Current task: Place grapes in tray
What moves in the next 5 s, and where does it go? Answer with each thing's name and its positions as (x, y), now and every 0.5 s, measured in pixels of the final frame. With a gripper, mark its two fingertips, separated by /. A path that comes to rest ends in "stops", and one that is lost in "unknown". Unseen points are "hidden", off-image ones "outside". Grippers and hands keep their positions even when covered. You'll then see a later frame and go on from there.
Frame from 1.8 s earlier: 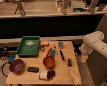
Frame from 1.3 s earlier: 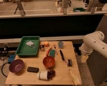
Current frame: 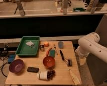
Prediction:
robot's right gripper: (81, 65)/(75, 52) (79, 66)/(72, 53) (76, 67)/(68, 55) (72, 69)/(64, 57) (69, 71)/(60, 59) (66, 72)/(56, 62) (63, 75)/(53, 65) (60, 77)/(50, 68) (59, 78)/(49, 69) (57, 77)/(50, 71) (54, 76)/(52, 74)

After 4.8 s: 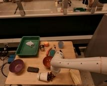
robot's right gripper: (55, 76)/(52, 73) (54, 75)/(53, 74) (55, 73)/(54, 72) (56, 70)/(55, 69) (57, 75)/(53, 69) (59, 80)/(53, 68) (57, 80)/(52, 67) (56, 81)/(51, 68) (55, 81)/(51, 69) (55, 80)/(52, 71) (54, 76)/(53, 75)

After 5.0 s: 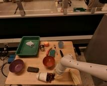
bunch of dark red grapes: (50, 77) (50, 75) (52, 72) (52, 68) (52, 66) (52, 64) (51, 59) (46, 55) (44, 53) (41, 50) (38, 48)
white cup: (42, 77) (42, 76) (43, 74) (43, 73) (43, 72) (44, 74) (43, 78) (41, 85) hidden hidden hidden
robot's right gripper: (54, 76)/(53, 75) (54, 73)/(54, 72) (55, 68)/(55, 68) (56, 65)/(56, 64) (55, 61)/(55, 61) (53, 58)/(53, 57) (50, 54)/(50, 53) (47, 52)/(47, 51) (44, 48)/(44, 48) (41, 46)/(41, 45) (38, 44)/(38, 43)

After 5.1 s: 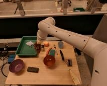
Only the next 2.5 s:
bunch of dark red grapes: (38, 47) (35, 46) (33, 44) (31, 43) (30, 44) (31, 45)
robot's right gripper: (38, 43)/(38, 42) (35, 41)/(35, 40) (32, 40)/(32, 39) (31, 39)/(31, 38) (30, 40)/(30, 39) (30, 41)/(30, 40)

